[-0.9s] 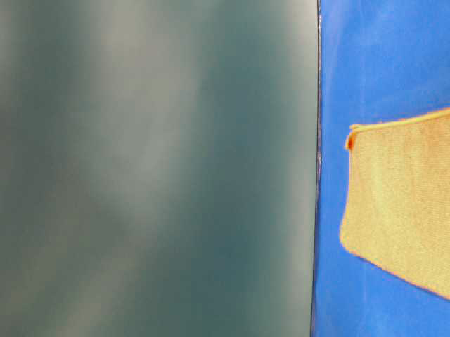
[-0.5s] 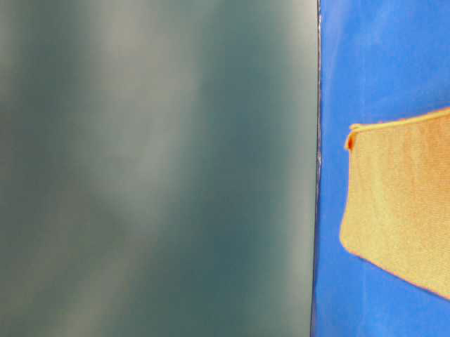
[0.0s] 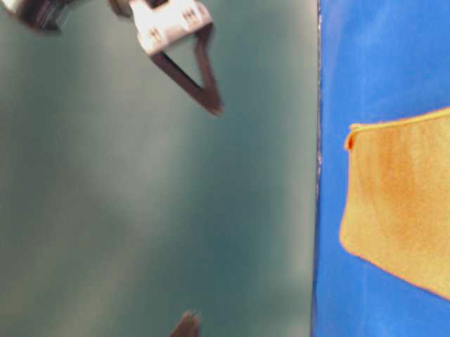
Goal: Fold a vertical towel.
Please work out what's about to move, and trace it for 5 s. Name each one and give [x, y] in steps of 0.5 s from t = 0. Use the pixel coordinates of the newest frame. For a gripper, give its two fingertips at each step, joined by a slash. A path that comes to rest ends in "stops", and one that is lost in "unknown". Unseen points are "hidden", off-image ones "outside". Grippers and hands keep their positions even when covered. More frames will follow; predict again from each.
orange towel: [404, 199] [404, 199] [404, 199] [403, 199] [391, 196] [378, 195] [360, 198] [380, 197] [400, 198] [418, 199] [418, 198]
left gripper: [188, 313]/[198, 316] [296, 252]/[304, 256] [337, 233]/[344, 237] [351, 226]/[357, 231] [327, 224]/[332, 228] [301, 224]/[307, 228] [271, 238]/[278, 242] [330, 252]/[338, 256] [382, 260]/[392, 266] [427, 267]/[438, 275] [404, 274]/[425, 286]
right gripper: [216, 114]/[221, 110] [318, 144]/[324, 140] [344, 143]/[350, 139] [353, 143]/[358, 138] [325, 140]/[331, 135] [297, 140]/[302, 135] [266, 135]/[273, 130] [300, 123]/[307, 117] [350, 121]/[357, 114] [399, 121]/[407, 114] [373, 118]/[391, 111]

